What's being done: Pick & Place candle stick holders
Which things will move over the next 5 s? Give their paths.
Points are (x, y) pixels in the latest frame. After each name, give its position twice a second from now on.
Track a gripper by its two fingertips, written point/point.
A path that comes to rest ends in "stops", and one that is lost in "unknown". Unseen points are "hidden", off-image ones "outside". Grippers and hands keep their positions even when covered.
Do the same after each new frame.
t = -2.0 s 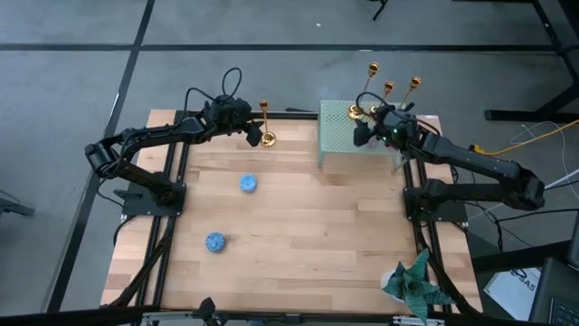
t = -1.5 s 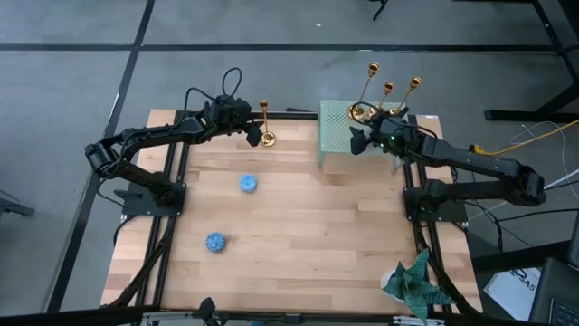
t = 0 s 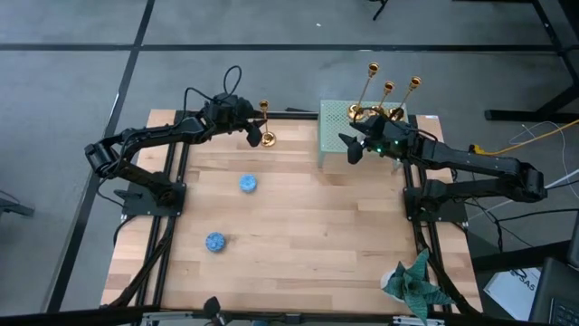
gold candlestick holder: (266, 124) (266, 124) (273, 113) (281, 103) (286, 104) (291, 109) (296, 113) (297, 107) stops
robot's left gripper: (263, 114)/(267, 120) (269, 115)/(273, 120) (272, 114)/(272, 114) (283, 93)/(283, 93) (295, 91)/(296, 92) (301, 103)/(301, 104) (299, 102)/(299, 103) (299, 96)/(300, 96) stops
robot's right gripper: (339, 134)/(350, 124) (339, 134)/(350, 124) (339, 134)/(350, 124) (332, 129)/(342, 118) (309, 120)/(315, 110) (292, 114)/(297, 104) (296, 108)/(296, 107) (296, 109)/(296, 108) (295, 109)/(300, 102) (295, 104)/(300, 97) (296, 104)/(297, 103)

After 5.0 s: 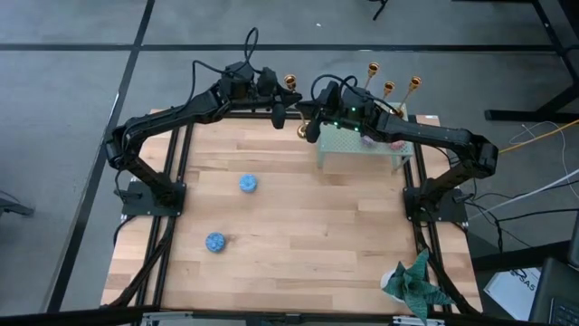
gold candlestick holder: (299, 107) (306, 101) (327, 97) (337, 93) stops
robot's left gripper: (301, 96)/(302, 97) (297, 89)/(299, 95) (288, 83)/(291, 88) (283, 80)/(286, 85) (282, 79)/(285, 84) (282, 79)/(285, 84) (282, 79)/(285, 84) (283, 85)/(286, 90) (274, 121)/(276, 126) (252, 158)/(252, 165) (246, 173)/(244, 186)
robot's right gripper: (296, 104)/(297, 103) (304, 99)/(304, 98) (330, 92)/(330, 92) (335, 90)/(336, 90) (339, 83)/(340, 82) (336, 86)/(338, 85) (332, 89)/(339, 86) (329, 100)/(339, 93) (335, 120)/(345, 113) (328, 143)/(336, 134) (326, 149)/(333, 139)

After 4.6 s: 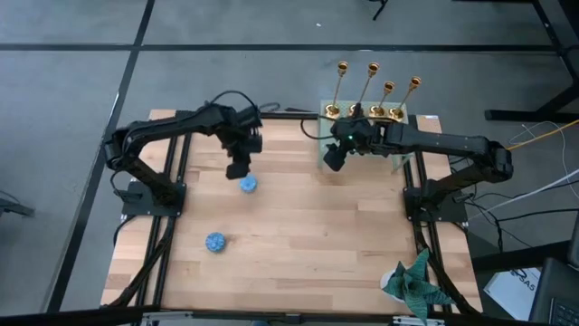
light blue candle tin: (248, 183) (248, 183) (248, 183) (248, 181) (256, 161) (268, 141) (292, 137) (315, 133) (334, 132) stops
robot's left gripper: (250, 164)/(249, 172) (246, 173)/(244, 187) (249, 173)/(246, 189) (250, 173)/(248, 187) (258, 164)/(256, 178) (269, 125)/(269, 140) (309, 114)/(311, 130) (331, 122)/(332, 138) (332, 123)/(335, 139) stops
robot's right gripper: (327, 145)/(335, 136) (326, 149)/(333, 139) (326, 149)/(333, 139) (326, 149)/(333, 139) (325, 151)/(332, 141) (336, 146)/(342, 134) (346, 144)/(351, 131) stops

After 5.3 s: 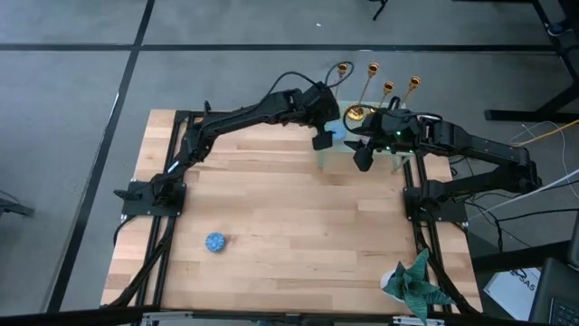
light blue candle tin: (337, 131) (337, 131) (337, 131) (337, 131) (337, 131) hidden (351, 134) (352, 135) hidden (352, 135) (352, 135)
robot's left gripper: (331, 112)/(334, 132) (295, 87)/(303, 106) (283, 91)/(293, 107) (286, 91)/(296, 106) (268, 105)/(280, 119) (261, 111)/(273, 127) (257, 122)/(268, 137) (250, 145)/(257, 162) (226, 188)/(219, 208) (221, 221)/(212, 241) (219, 228)/(211, 247)
robot's right gripper: (345, 143)/(352, 132) (338, 144)/(345, 133) (334, 138)/(341, 128) (328, 137)/(334, 127) (326, 138)/(331, 127) (327, 135)/(331, 125) (340, 137)/(344, 127) (336, 132)/(341, 120) (313, 169)/(316, 157) (309, 192)/(313, 179) (310, 196)/(315, 182)

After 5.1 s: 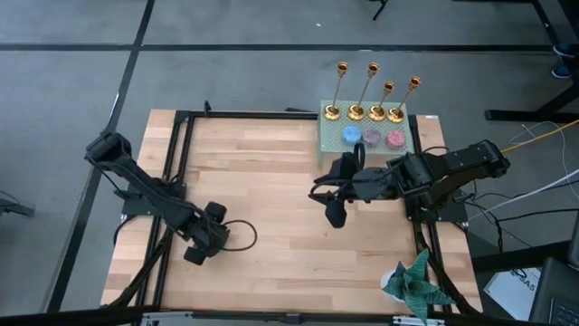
darker blue patterned candle tin: hidden hidden hidden hidden hidden (266, 196) (301, 161) (320, 139) (326, 134) stops
robot's left gripper: (221, 228)/(212, 247) (221, 233)/(213, 252) (229, 235)/(220, 254) (229, 238)/(222, 254) (235, 225)/(230, 241) (267, 185)/(266, 201) (304, 156)/(304, 172) (320, 130)/(323, 146) (326, 124)/(330, 139) (329, 124)/(334, 141) (327, 113)/(333, 130)
robot's right gripper: (310, 195)/(315, 182) (311, 194)/(316, 181) (311, 194)/(316, 181) (311, 194)/(316, 181) (312, 205)/(316, 191) (321, 213)/(322, 199) (349, 200)/(350, 187) (364, 201)/(363, 189) (372, 195)/(370, 182) (371, 188)/(370, 175) (371, 188)/(370, 175)

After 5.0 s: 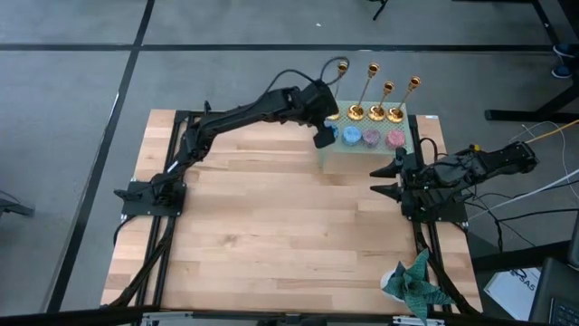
robot's left gripper: (327, 113)/(333, 130) (306, 74)/(316, 94) (288, 90)/(298, 107) (267, 92)/(278, 106) (242, 106)/(252, 119) (217, 135)/(222, 148) (204, 149)/(207, 164) (224, 156)/(223, 170) (232, 171)/(230, 188) stops
robot's right gripper: (371, 188)/(370, 175) (371, 192)/(370, 180) (372, 198)/(369, 186) (375, 198)/(372, 185) (372, 200)/(369, 186) stops

